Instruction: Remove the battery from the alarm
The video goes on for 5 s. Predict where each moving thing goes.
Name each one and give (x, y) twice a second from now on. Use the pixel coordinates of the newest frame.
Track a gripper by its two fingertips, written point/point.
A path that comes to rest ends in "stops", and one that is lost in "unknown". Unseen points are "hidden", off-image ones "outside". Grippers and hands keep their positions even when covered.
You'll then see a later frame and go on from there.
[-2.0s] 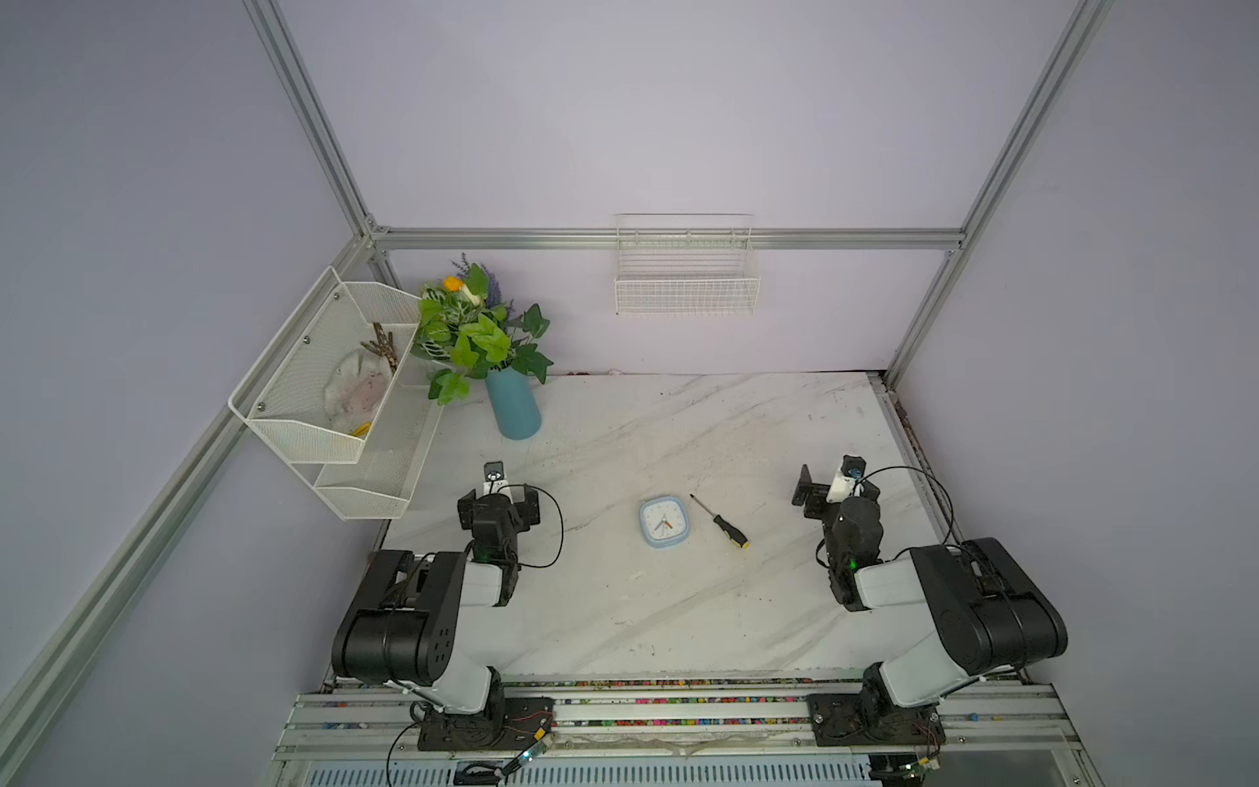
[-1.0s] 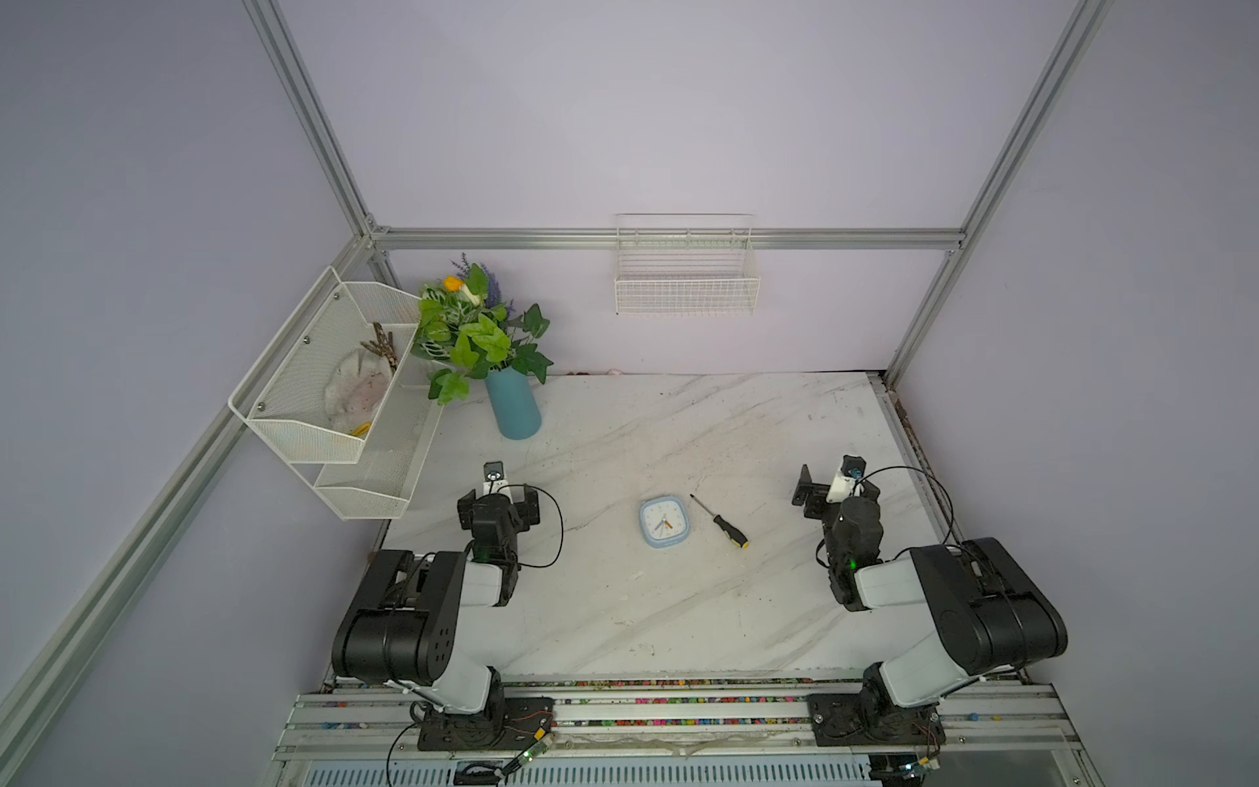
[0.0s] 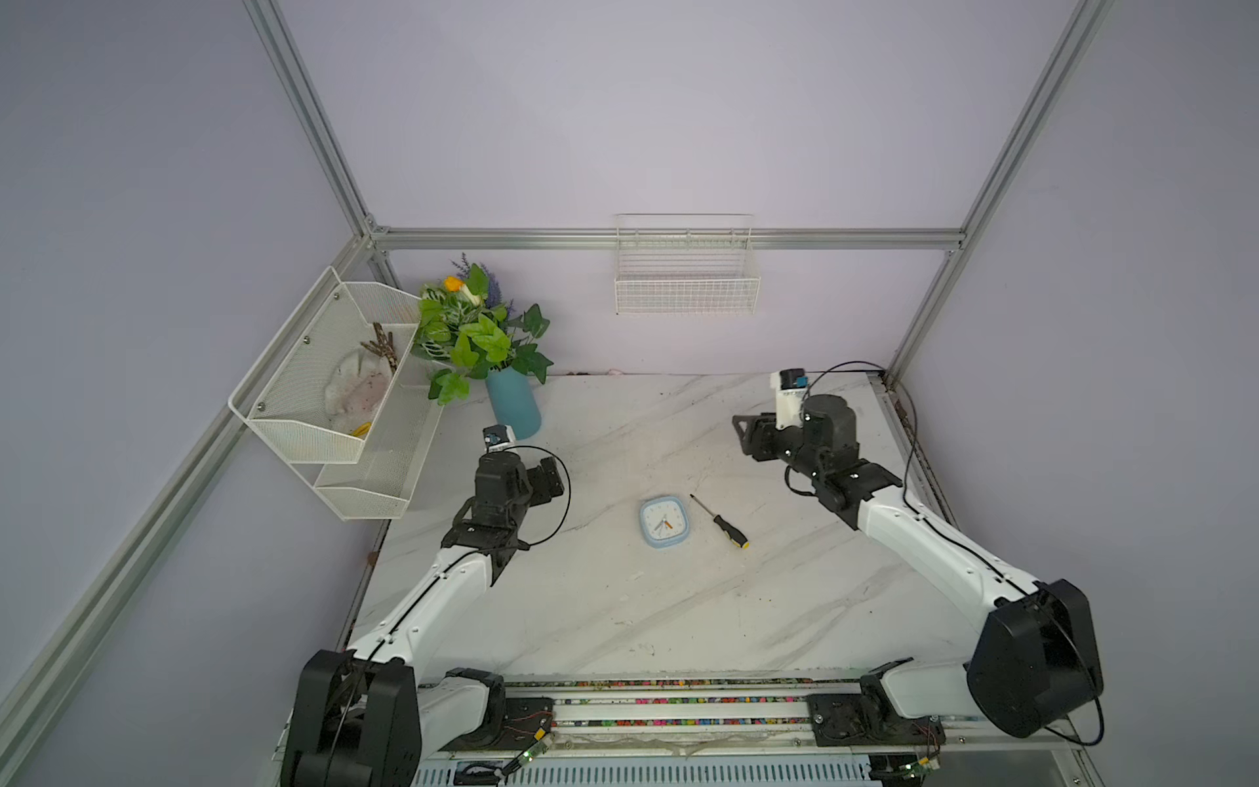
robot's left gripper: (506, 470)/(551, 459) (582, 518)/(620, 503) (615, 533)/(651, 519) (629, 529)/(662, 515) (638, 529)/(668, 515) (648, 528)/(665, 519) (628, 520)/(644, 516) (587, 501)/(606, 507) (631, 507)/(645, 518) (644, 516)/(670, 536) (650, 514)/(684, 537)
robot's right gripper: (739, 416)/(765, 413) (682, 517)/(700, 514) (678, 513)/(692, 511) (681, 512)/(692, 511) (686, 509)/(690, 509) (682, 508)/(686, 508) (690, 510)/(698, 509) (736, 460)/(752, 460) (788, 460)/(806, 461) stops

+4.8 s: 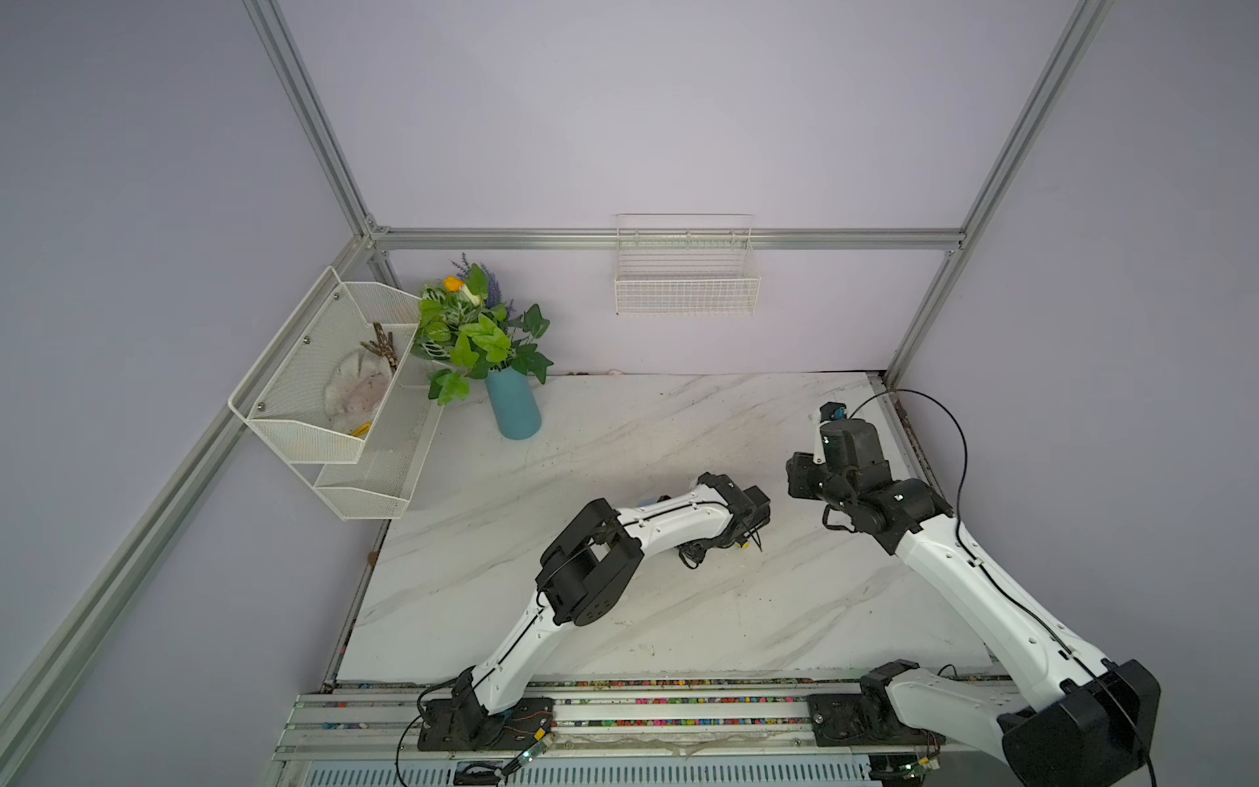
robot's left gripper: (647, 517)/(676, 539) (631, 491)/(676, 505) (620, 533)/(647, 531) (647, 532)/(670, 526) (631, 545)/(655, 537) (633, 543)/(656, 535) (620, 532)/(642, 522) (624, 524)/(645, 515) (618, 526)/(644, 517) (625, 522)/(645, 514) (629, 523)/(646, 516)
robot's right gripper: (790, 464)/(810, 466) (766, 470)/(791, 472) (688, 494)/(705, 491) (665, 498)/(682, 493) (654, 508)/(669, 501) (658, 512)/(670, 506) (663, 518)/(672, 514) (667, 534)/(675, 531) (669, 536)/(684, 531) (667, 528)/(681, 525) (663, 524)/(677, 522)

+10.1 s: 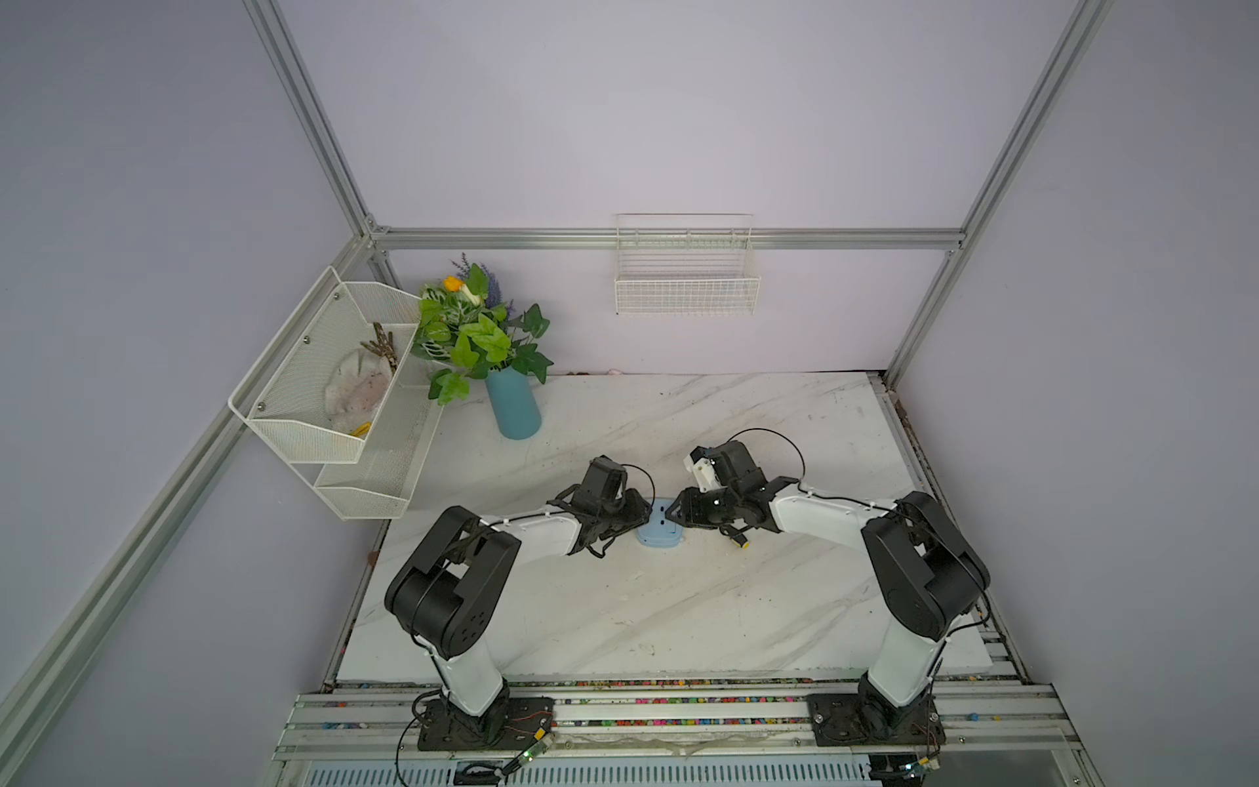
robot's right gripper: (664, 516)/(675, 517) (661, 516)/(672, 518) (655, 512)/(665, 513) (643, 502)/(653, 503) (669, 503)/(682, 503) (673, 515)/(683, 514) stops

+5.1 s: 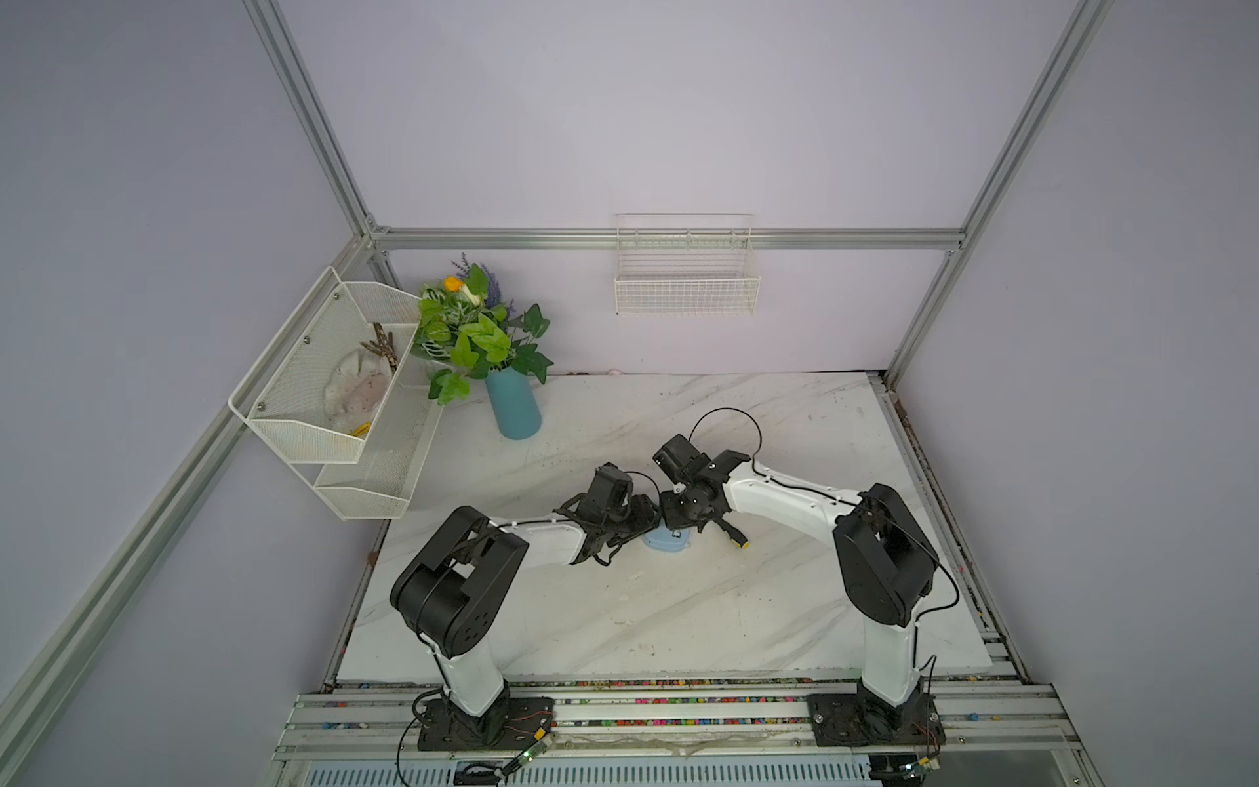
light blue battery cover: hidden hidden (687, 521) hidden hidden (753, 521) hidden hidden hidden hidden hidden
black and yellow screwdriver: (724, 523) (724, 523) (724, 523) (724, 523) (724, 523) (724, 523) (723, 525) (722, 527) (708, 524) (685, 519) (669, 516)
robot's left gripper: (642, 525)/(661, 515) (642, 525)/(661, 515) (641, 526)/(661, 516) (640, 527)/(663, 516) (640, 527)/(665, 516) (628, 538)/(659, 524) (614, 543)/(647, 529) (613, 545)/(646, 531) (611, 543)/(645, 529) (615, 492)/(645, 476) (628, 482)/(648, 468)
robot's right gripper: (676, 518)/(681, 517) (678, 517)/(680, 517) (707, 501)/(709, 501) (748, 515)/(750, 515) (745, 516)/(756, 516) (720, 504)/(748, 501) (716, 534)/(741, 526) (716, 532)/(736, 524) (726, 531)/(735, 527) (691, 528)/(699, 523) (666, 526)/(674, 520)

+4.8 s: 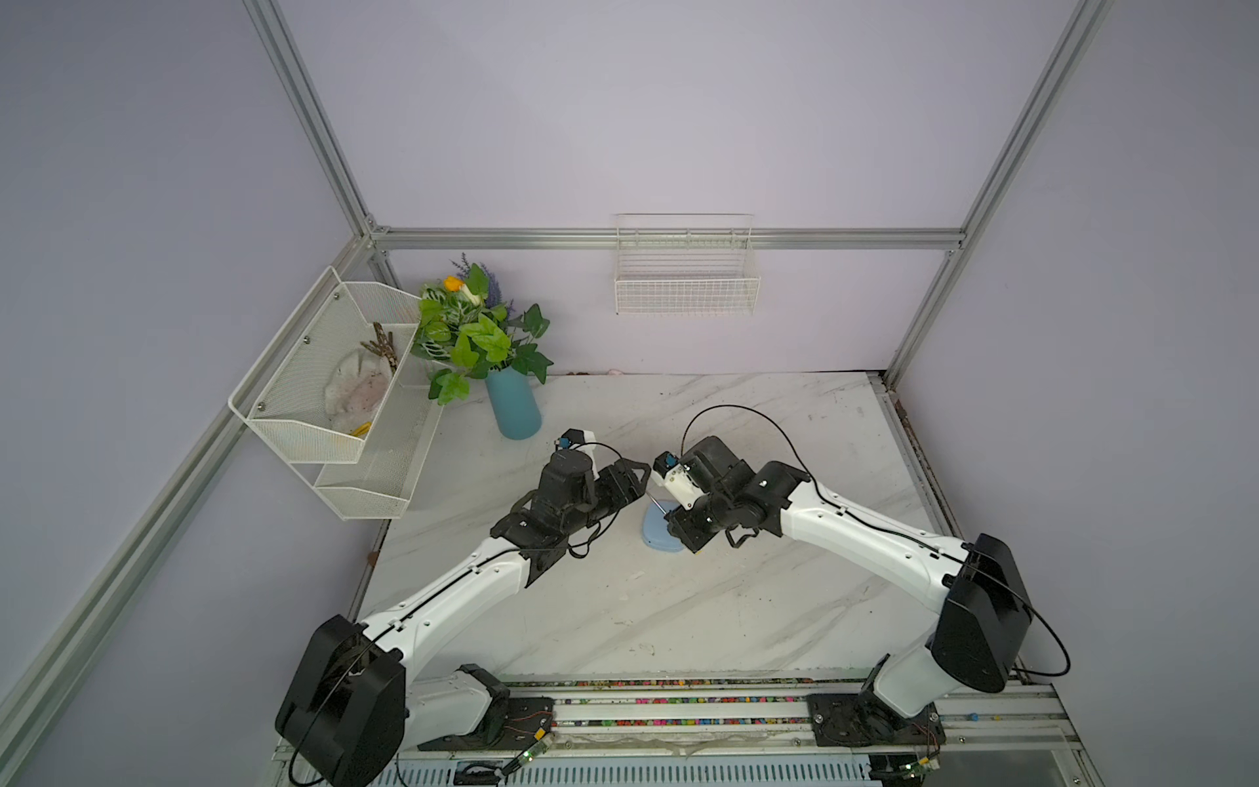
robot's left gripper: (625, 483)/(649, 468) (630, 481)/(648, 469) (636, 477)/(644, 471) (636, 485)/(637, 484) (625, 492)/(625, 491) (622, 479)/(622, 478) stops
robot's right gripper: (671, 530)/(679, 524) (658, 520)/(666, 514) (658, 525)/(665, 519) (662, 529)/(677, 519) (670, 517)/(688, 517) (657, 510)/(673, 516) (653, 510)/(667, 518) (651, 510)/(661, 517) stops

